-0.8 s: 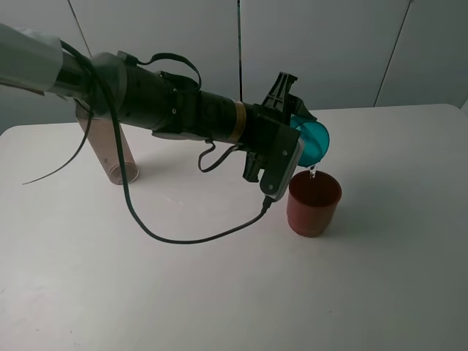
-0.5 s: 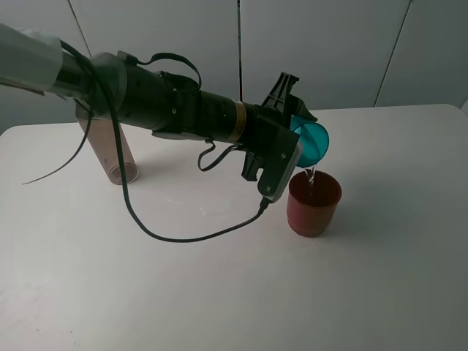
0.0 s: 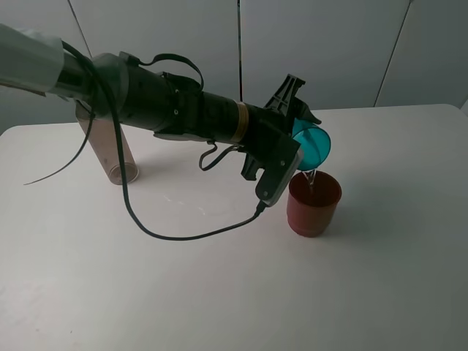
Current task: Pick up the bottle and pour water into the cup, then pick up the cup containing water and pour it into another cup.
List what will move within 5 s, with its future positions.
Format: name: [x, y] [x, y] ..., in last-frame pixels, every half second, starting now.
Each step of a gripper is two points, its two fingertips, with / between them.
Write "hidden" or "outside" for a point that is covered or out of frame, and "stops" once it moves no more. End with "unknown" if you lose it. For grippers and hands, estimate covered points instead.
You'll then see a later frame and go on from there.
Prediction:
teal translucent cup: [307, 143] [309, 146] [310, 150] [311, 154] [311, 156] [308, 143] [302, 112] [296, 81] [285, 74] [265, 105] [246, 136]
black robot gripper: [297, 159]/[322, 122] [295, 160]/[324, 126] [294, 161]/[328, 131] [292, 162]/[331, 135] [291, 162]/[333, 138] [294, 150]/[328, 127] [303, 124]/[315, 98] [312, 98]/[303, 70] [310, 93]/[288, 65] [290, 119]/[268, 94] [271, 146]/[248, 124]

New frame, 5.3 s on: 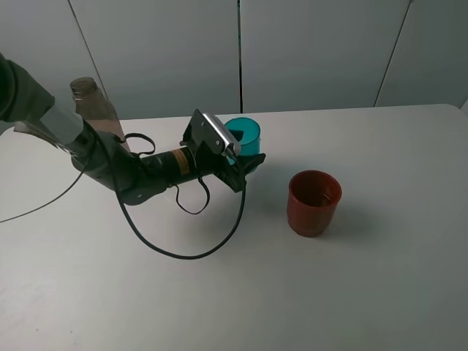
teal translucent cup: [242, 146] [228, 153] [224, 156] stops
black robot gripper: [265, 156]/[244, 134] [249, 163]/[229, 139] [245, 167]/[226, 144] [249, 161]/[229, 134] [248, 120]/[224, 95] [201, 49]/[180, 38] [143, 28]/[129, 11] outside outside outside outside

